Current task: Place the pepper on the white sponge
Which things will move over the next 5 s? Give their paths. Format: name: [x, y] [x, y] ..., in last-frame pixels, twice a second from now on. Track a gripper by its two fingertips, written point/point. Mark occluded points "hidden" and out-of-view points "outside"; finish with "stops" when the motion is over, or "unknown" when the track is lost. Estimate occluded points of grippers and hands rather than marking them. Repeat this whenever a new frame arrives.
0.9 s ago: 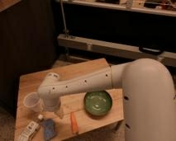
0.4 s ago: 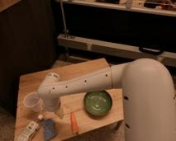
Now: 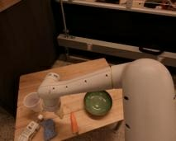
robot's right gripper: [60, 118]/[42, 114] [60, 118]/[42, 114] [60, 118]/[42, 114] [60, 118]/[42, 114] [60, 118]/[42, 114] [60, 118]/[42, 114] [60, 118]/[42, 114] [67, 108]/[48, 108] [71, 111]/[51, 113] [77, 122]/[57, 125] [79, 127]/[59, 132]

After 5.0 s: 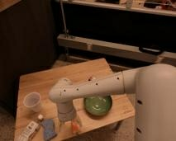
orange toy carrot: [74, 123] [74, 123] [74, 123] [74, 123] [72, 123] [67, 122] [60, 122] [47, 125] [44, 130] [47, 131] [48, 131]
robot's right gripper: [79, 127]/[59, 132] [82, 128]/[63, 133] [82, 125]/[63, 129] [80, 123]/[63, 127] [77, 124]/[67, 126] [75, 124]/[66, 126] [65, 121]/[55, 124] [50, 124]/[39, 128] [49, 129]/[37, 134] [53, 129]/[37, 136] [59, 128]/[36, 136]

